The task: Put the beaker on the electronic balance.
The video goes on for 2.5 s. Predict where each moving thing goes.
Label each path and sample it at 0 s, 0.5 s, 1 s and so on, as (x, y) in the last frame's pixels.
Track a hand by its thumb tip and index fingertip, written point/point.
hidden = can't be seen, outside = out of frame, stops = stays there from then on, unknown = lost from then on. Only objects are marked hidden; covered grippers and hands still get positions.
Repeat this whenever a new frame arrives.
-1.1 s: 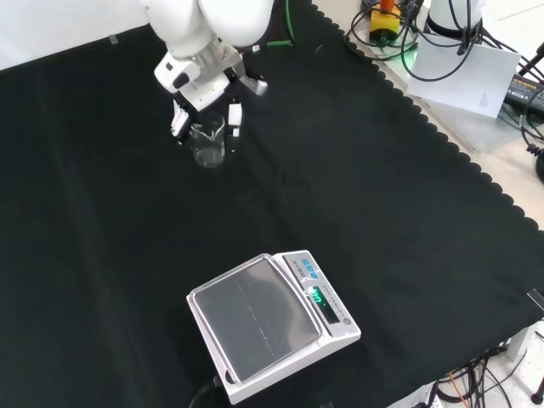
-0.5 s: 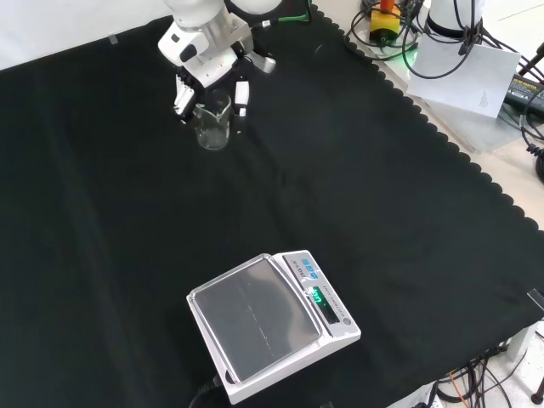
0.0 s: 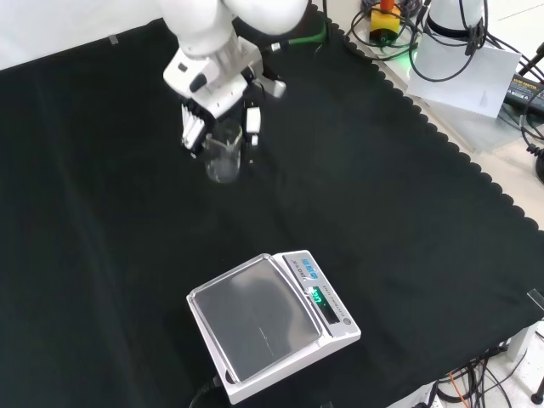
clear glass beaker: (223, 152) (231, 208) (241, 268) (260, 297) (272, 305) (271, 306)
white five-fingered robot hand: (249, 158)/(202, 156) (259, 213)/(209, 217) (270, 268)/(220, 283) (288, 294)/(241, 314) (301, 302)/(244, 334) (303, 294)/(237, 333)

